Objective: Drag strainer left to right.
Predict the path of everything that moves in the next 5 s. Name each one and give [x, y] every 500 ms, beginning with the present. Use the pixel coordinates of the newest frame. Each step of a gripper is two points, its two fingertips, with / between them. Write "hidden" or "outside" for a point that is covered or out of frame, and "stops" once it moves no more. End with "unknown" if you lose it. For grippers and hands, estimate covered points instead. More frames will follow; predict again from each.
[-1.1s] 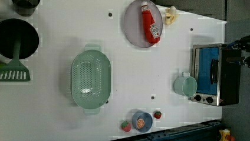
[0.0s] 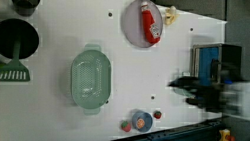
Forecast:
green oval strainer: [91, 79] [91, 79] [91, 79] [96, 80] [104, 80] [112, 79] [121, 77] [134, 75] [148, 74] [159, 72] [164, 71]
black two-finger gripper: [168, 85]/[186, 101] [122, 87]/[135, 106] [103, 82]/[110, 102] [101, 76]/[105, 96] [107, 72]/[109, 90] [112, 76]/[115, 94] [124, 72]/[126, 89] [136, 71]/[138, 88] [149, 70]/[150, 86] [159, 70]/[161, 85] [165, 69]/[166, 84]

